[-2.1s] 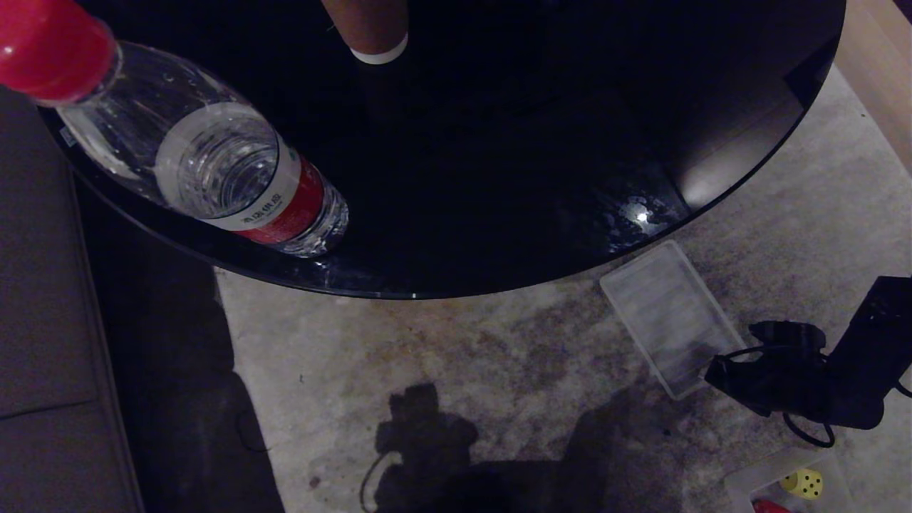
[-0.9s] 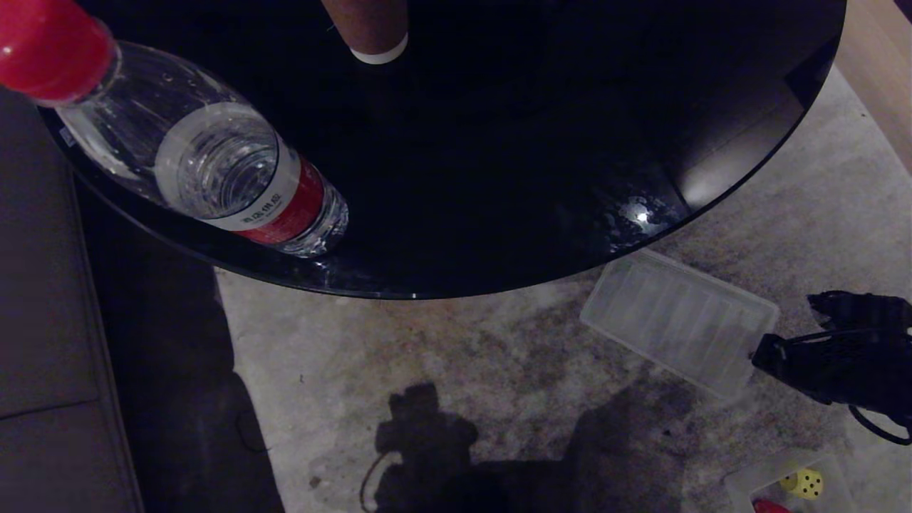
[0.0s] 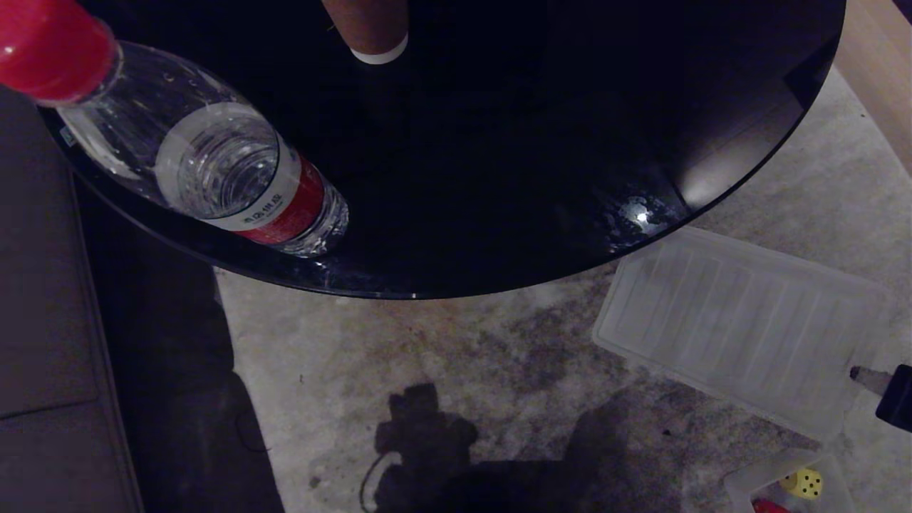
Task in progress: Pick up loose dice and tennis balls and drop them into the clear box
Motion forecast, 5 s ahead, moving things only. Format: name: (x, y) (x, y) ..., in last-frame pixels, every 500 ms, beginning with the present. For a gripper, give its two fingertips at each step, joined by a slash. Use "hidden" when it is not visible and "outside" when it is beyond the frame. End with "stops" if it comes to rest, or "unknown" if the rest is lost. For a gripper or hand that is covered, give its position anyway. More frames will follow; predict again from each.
clear plastic lid: (741, 331) (755, 406) (766, 462) (775, 475) (782, 483) (778, 485) (778, 486) (778, 487) (779, 490) stops
robot's right gripper: (862, 373)/(864, 374) (894, 450)/(896, 450) (909, 504)/(911, 504) outside outside stops

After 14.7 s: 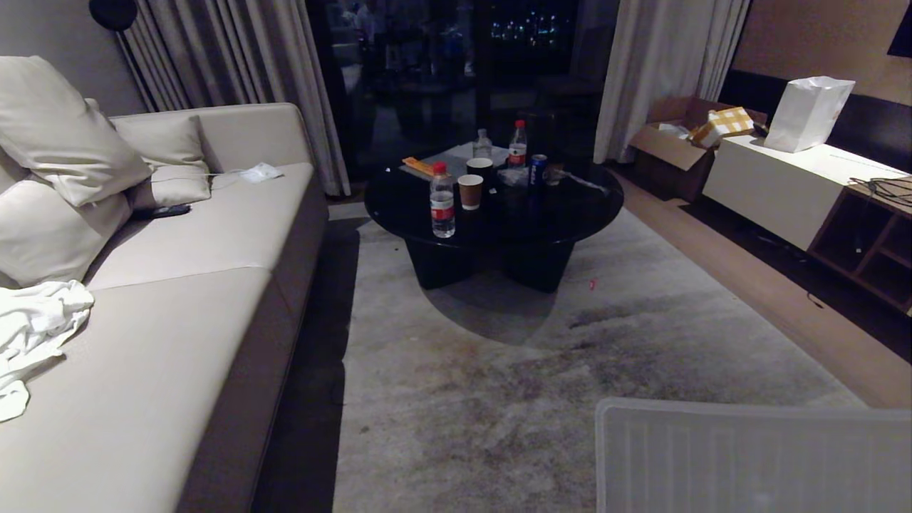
clear plastic lid: (775, 504) (775, 501) (775, 498) (774, 495) (774, 493) (773, 491) (772, 490) (777, 483) (782, 475) (789, 455) (794, 379)

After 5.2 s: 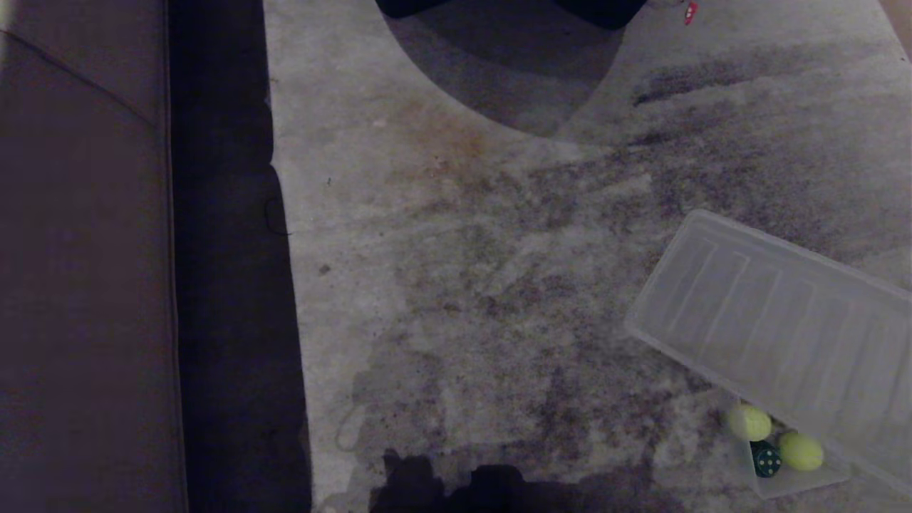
clear plastic lid: (792, 346) (780, 336) (798, 314) (807, 316) (812, 309) (808, 307) (770, 348) (734, 483) (741, 500) (754, 505) (768, 506)
robot's right gripper: outside (910, 385)/(911, 387) outside outside (901, 384)/(902, 385) (900, 380)/(901, 381) (898, 394)/(899, 395) outside outside outside outside

